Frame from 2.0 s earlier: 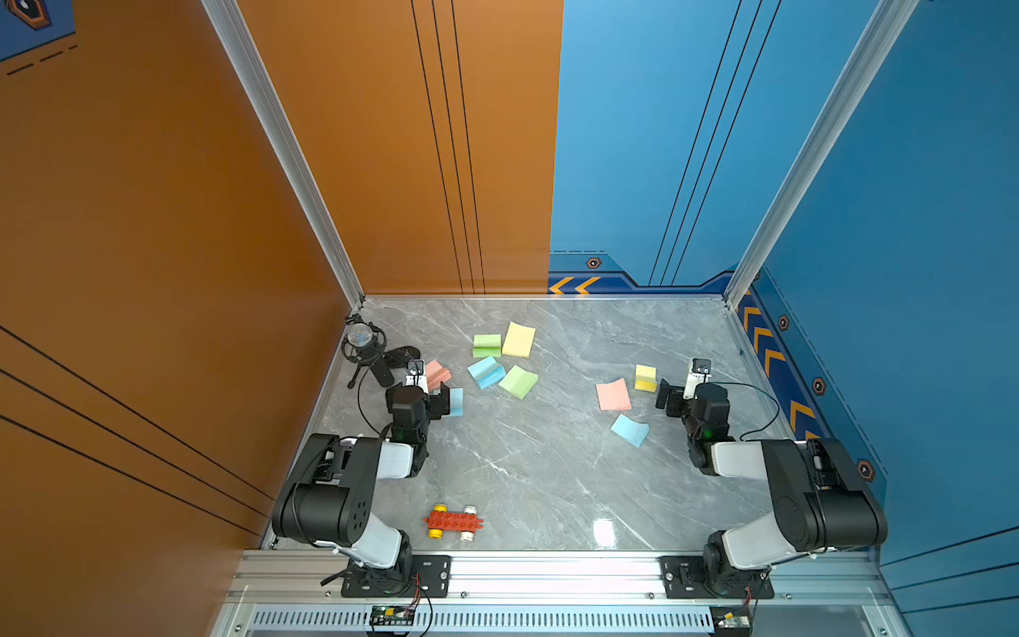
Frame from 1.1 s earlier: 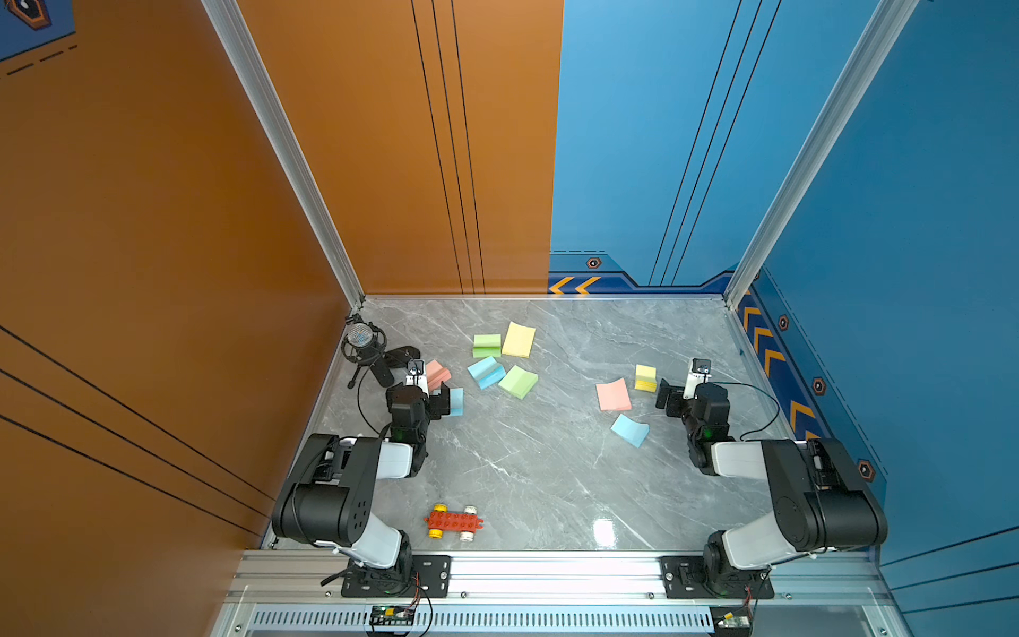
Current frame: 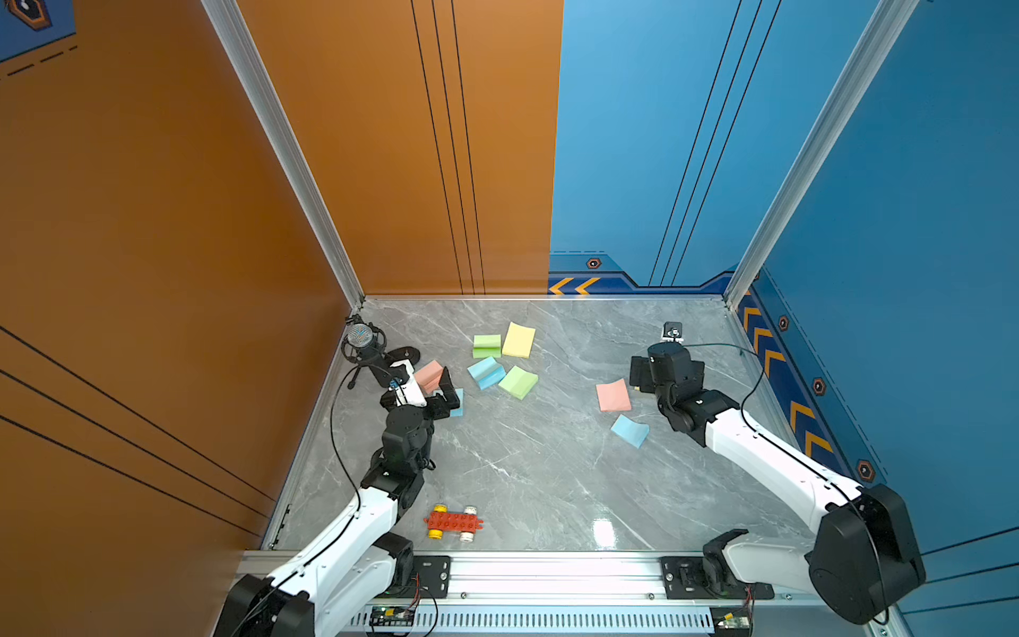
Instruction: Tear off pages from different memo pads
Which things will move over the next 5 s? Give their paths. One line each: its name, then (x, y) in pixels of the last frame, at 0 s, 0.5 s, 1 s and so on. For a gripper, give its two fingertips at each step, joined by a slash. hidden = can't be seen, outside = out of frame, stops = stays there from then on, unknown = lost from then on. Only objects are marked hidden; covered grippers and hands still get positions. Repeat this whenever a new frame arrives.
pink memo pad: (613, 395) (613, 395) (607, 397) (587, 398) (581, 399) (569, 440) (568, 451) stops
pink memo page: (613, 395) (613, 395) (607, 397) (587, 398) (581, 399) (569, 440) (568, 451) stops
robot's left gripper: (406, 378)/(447, 369) (476, 404)/(509, 402) (482, 406)/(516, 408) (473, 403)/(508, 404) (479, 408)/(514, 409) (480, 410)/(515, 411) (522, 417)/(551, 435) (543, 436)/(566, 459) stops
robot's right gripper: (641, 358)/(685, 362) (608, 403)/(644, 404) (581, 403)/(613, 402) (577, 387)/(610, 383) (568, 394)/(596, 390) (556, 432)/(584, 423) (578, 420)/(614, 413) (608, 426)/(647, 419) (607, 429)/(645, 421) stops

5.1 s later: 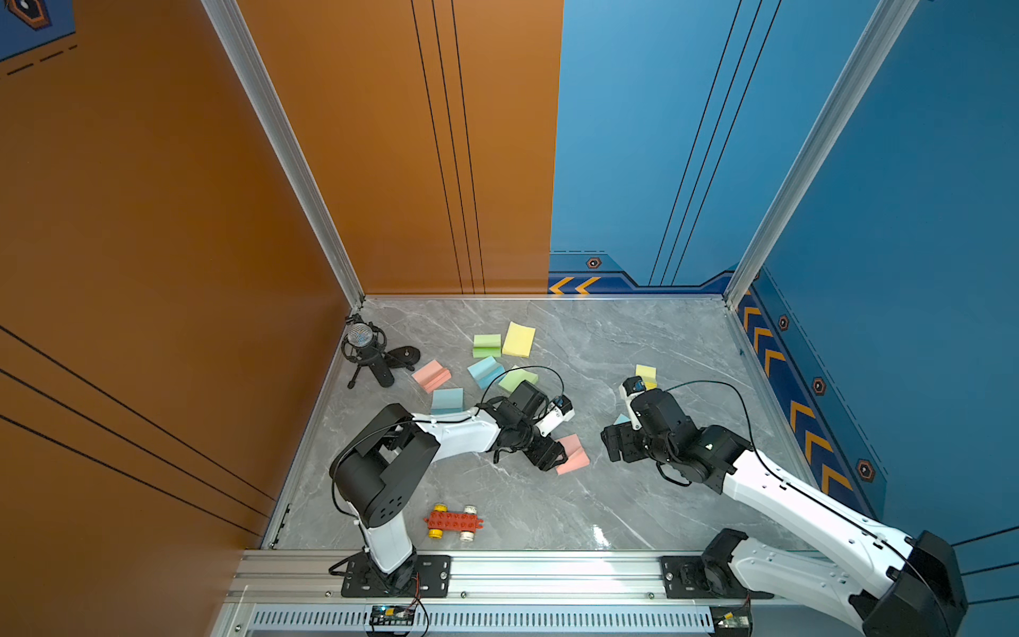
robot's right gripper: (603, 436)/(640, 426) (586, 427)/(615, 407) (587, 462)/(601, 427) (593, 468)/(597, 437) (593, 467)/(595, 436) (590, 467)/(592, 437) (592, 465)/(594, 435) (592, 465)/(594, 434) (583, 455)/(584, 440) stops

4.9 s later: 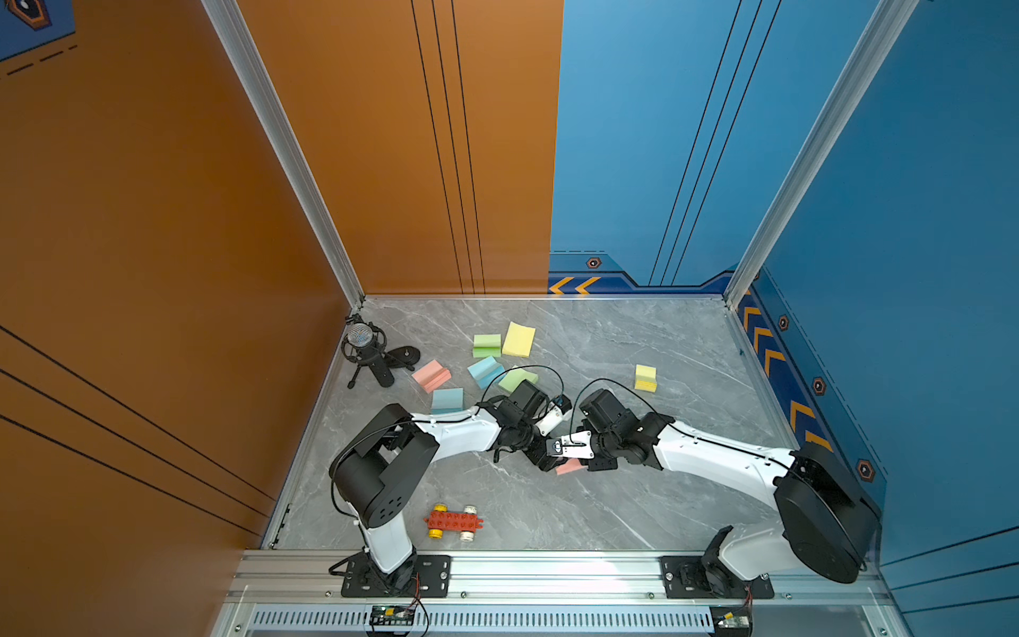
robot's left gripper: (548, 442)/(566, 461) (548, 442)/(566, 461) (548, 443)/(566, 462) (547, 441)/(565, 460) (542, 437)/(562, 458) (527, 428)/(551, 448) (514, 405)/(542, 423) (502, 401)/(532, 416) stops
robot's right gripper: (578, 455)/(576, 440) (587, 461)/(584, 447) (583, 457)/(580, 445) (578, 454)/(577, 450) (577, 453)/(576, 450) (570, 450)/(569, 447) (581, 456)/(578, 448) (580, 464)/(576, 450) (578, 470)/(573, 453) (572, 476)/(568, 459) (570, 460)/(570, 459)

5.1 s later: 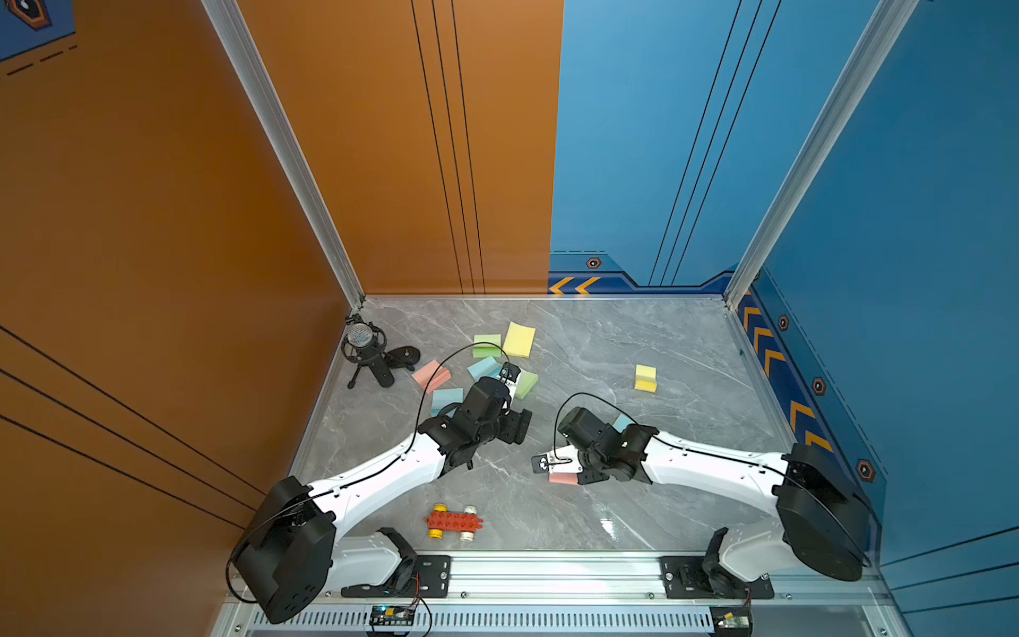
pink memo pad: (565, 468) (584, 444) (582, 417) (577, 412) (567, 430) (556, 429) (547, 419) (537, 410) stops
pink memo page: (565, 468) (584, 444) (582, 417) (577, 412) (567, 429) hidden hidden hidden hidden (597, 341) hidden
robot's left gripper: (500, 401)/(531, 415) (508, 402)/(541, 424) (525, 410)/(554, 437) (533, 409)/(561, 438) (544, 418)/(570, 446) (566, 440)/(568, 442) (557, 425)/(559, 427) (535, 414)/(537, 414) (536, 419)/(538, 420) (539, 421)/(541, 422) (543, 414)/(545, 415)
robot's right gripper: (572, 455)/(572, 454) (589, 423)/(589, 422) (597, 411)/(597, 410) (596, 402)/(596, 401) (581, 420)/(581, 420) (581, 419)/(582, 418) (601, 381)/(602, 381) (596, 329)/(596, 328) (595, 337)/(595, 337) (605, 349)/(605, 340) (604, 363)/(603, 348)

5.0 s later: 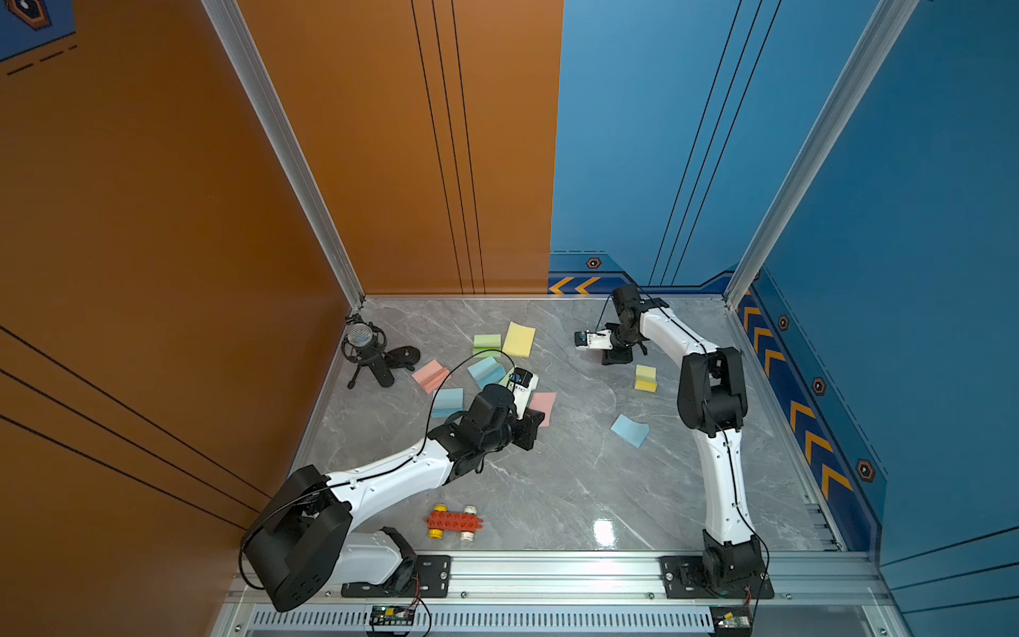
pink memo pad: (540, 409) (558, 368) (568, 349) stops
robot's left gripper: (542, 416)/(544, 417) (569, 363)/(571, 364) (574, 353)/(575, 354) (572, 349)/(574, 349) (560, 351)/(580, 348) (538, 356)/(569, 353) (507, 354)/(543, 353) (507, 401)/(545, 412) (511, 418)/(546, 436) (506, 409)/(542, 426) (496, 405)/(534, 420)
robot's right gripper: (604, 362)/(603, 348) (621, 319)/(655, 295) (618, 361)/(657, 345) (619, 360)/(662, 346) (665, 346)/(713, 345) (658, 355)/(706, 355) (638, 368)/(682, 363) (614, 379)/(651, 374) (631, 384)/(665, 388) (631, 383)/(655, 385) (596, 408)/(618, 403)

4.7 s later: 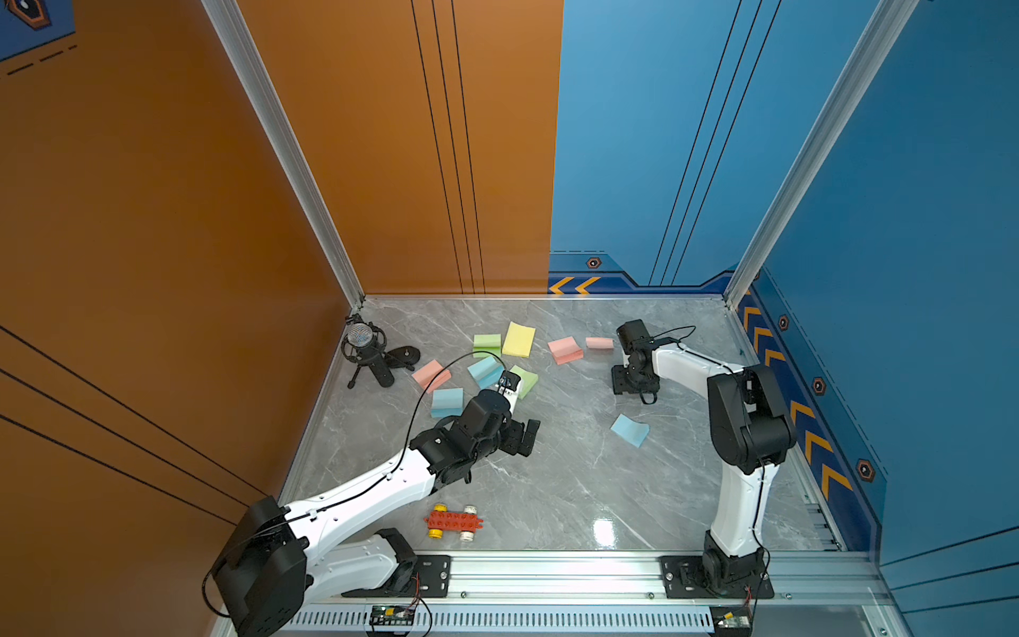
robot's left gripper: (502, 408)/(539, 424) (488, 405)/(527, 418) (505, 413)/(541, 429) (539, 444)/(568, 464) (546, 438)/(575, 455) (547, 435)/(575, 449) (545, 434)/(574, 447) (545, 434)/(574, 447) (517, 429)/(550, 438) (498, 425)/(532, 429) (499, 423)/(532, 428)
robot's right gripper: (618, 388)/(640, 387) (577, 432)/(599, 424) (564, 459)/(596, 446) (609, 435)/(645, 432) (612, 444)/(648, 439) (605, 449)/(638, 442) (584, 449)/(604, 439) (579, 449)/(599, 439) (577, 449)/(597, 435) (570, 438)/(586, 422) (579, 436)/(579, 436)

